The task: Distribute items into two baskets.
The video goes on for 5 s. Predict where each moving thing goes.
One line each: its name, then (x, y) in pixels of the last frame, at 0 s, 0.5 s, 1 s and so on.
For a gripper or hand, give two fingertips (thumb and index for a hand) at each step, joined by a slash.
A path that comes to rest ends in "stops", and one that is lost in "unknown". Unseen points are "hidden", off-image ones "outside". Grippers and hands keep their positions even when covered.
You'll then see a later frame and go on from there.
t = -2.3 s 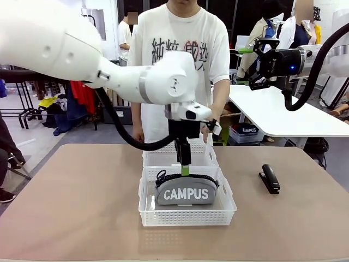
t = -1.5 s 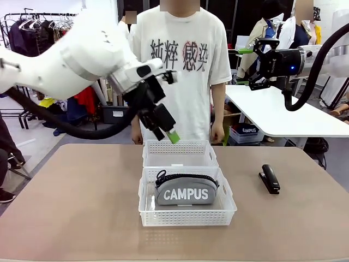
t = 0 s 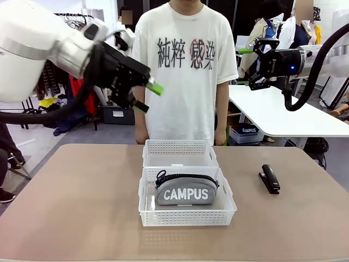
hand on the right: (215, 142)/(218, 146) (215, 143)/(219, 146) (216, 143)/(219, 147) (215, 143)/(219, 147) (215, 143)/(218, 147) (215, 143)/(218, 147) (214, 143)/(218, 147) (213, 143)/(216, 147) (212, 143)/(215, 147) (213, 140)/(216, 145) (225, 130)/(237, 138)
robot's left gripper: (160, 93)/(148, 109) (127, 68)/(120, 93) (113, 66)/(109, 92) (113, 68)/(109, 94) (101, 57)/(102, 89) (90, 44)/(96, 78) stops

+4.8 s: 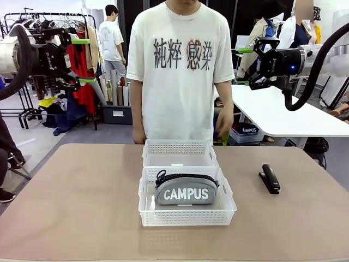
hand on the left: (145, 141)/(141, 145) (141, 141)/(137, 145) (138, 141)/(134, 145) (141, 141)/(137, 145) (145, 141)/(141, 145) stops
hand on the right: (216, 132)/(219, 138) (239, 129)/(263, 139) (235, 134)/(258, 147) (235, 133)/(258, 146) (236, 134)/(256, 148) (234, 135)/(255, 149) (232, 134)/(252, 148) stops
robot's right gripper: (236, 80)/(238, 52) (236, 80)/(238, 52) (236, 80)/(238, 52) (236, 80)/(238, 52) (238, 85)/(238, 58) (254, 104)/(242, 86) (276, 123)/(255, 118) (282, 136)/(261, 139) (281, 143)/(260, 145) (281, 145)/(260, 147) (286, 160)/(264, 162)

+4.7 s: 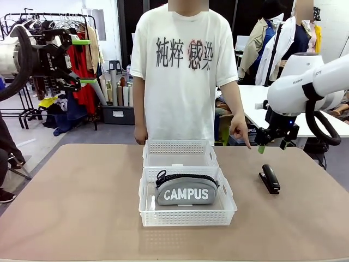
black stapler: (269, 179) (269, 179) (269, 179) (269, 179) (270, 179) (271, 174) (273, 159) (274, 130) (274, 102) (272, 94) (270, 92)
hand on the right: (231, 134)/(250, 149) (231, 135)/(251, 150) (232, 135)/(251, 150) (231, 136)/(250, 151) (232, 136)/(251, 152) (232, 136)/(252, 152) (233, 136)/(252, 152) (233, 136)/(252, 151) (225, 131)/(242, 142) (219, 135)/(229, 142) (214, 142)/(216, 146)
robot's right gripper: (282, 151)/(261, 153) (288, 165)/(266, 166) (288, 174)/(266, 175) (282, 178)/(263, 178) (274, 177)/(266, 177) (273, 174)/(266, 173) (277, 156)/(269, 156) (277, 126)/(269, 125) (278, 94)/(270, 94) (275, 86)/(267, 85) (275, 87)/(266, 86)

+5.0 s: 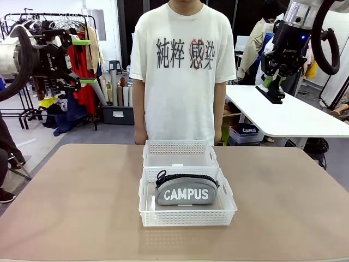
black stapler: (270, 92) (270, 92) (270, 92) (270, 92) (263, 93) (238, 96) (206, 104) (183, 118) (182, 124) (180, 131) (179, 140)
hand on the left: (147, 142)/(143, 146) (145, 142)/(142, 146) (142, 142)/(139, 146) (139, 141)/(135, 145) (141, 141)/(137, 145) (144, 141)/(140, 145) stops
hand on the right: (214, 142)/(216, 146) (204, 116)/(209, 125) (198, 115)/(203, 126) (193, 121)/(197, 133) (192, 118)/(195, 129) (193, 117)/(195, 129) stops
robot's right gripper: (275, 87)/(266, 86) (275, 87)/(266, 86) (275, 87)/(266, 86) (275, 87)/(266, 86) (268, 89)/(260, 88) (239, 89)/(234, 91) (203, 101)/(200, 104) (182, 114)/(180, 119) (181, 121)/(180, 125) (181, 121)/(179, 126) (178, 137)/(178, 142)

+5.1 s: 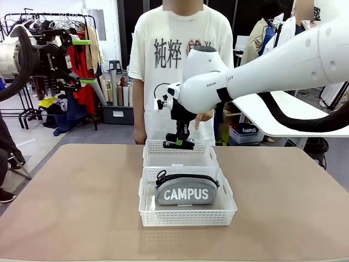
black stapler: (179, 142) (182, 155) (184, 158) (185, 160) stops
hand on the right: (195, 118)/(197, 129) (195, 118)/(197, 130) (196, 119)/(198, 130) (196, 120)/(198, 131) (197, 120)/(199, 132) (198, 121)/(199, 132) (198, 121)/(200, 132) (199, 120)/(201, 130) (207, 130)/(210, 137) (214, 140)/(219, 144) (215, 142)/(218, 146)
robot's right gripper: (178, 139)/(178, 145) (180, 152)/(181, 157) (182, 155)/(183, 160) (184, 158)/(185, 162) (184, 153)/(186, 163) (185, 147)/(186, 160) (184, 143)/(184, 155) (185, 145)/(184, 157) (207, 137)/(201, 139) (214, 117)/(204, 108) (213, 117)/(203, 106)

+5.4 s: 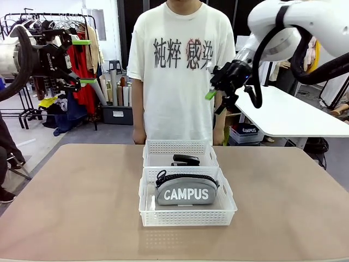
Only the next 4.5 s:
robot's right gripper: (219, 113)/(209, 96) (246, 82)/(241, 54) (258, 73)/(253, 45) (265, 75)/(267, 45) (258, 78)/(261, 48) (255, 75)/(257, 45) stops

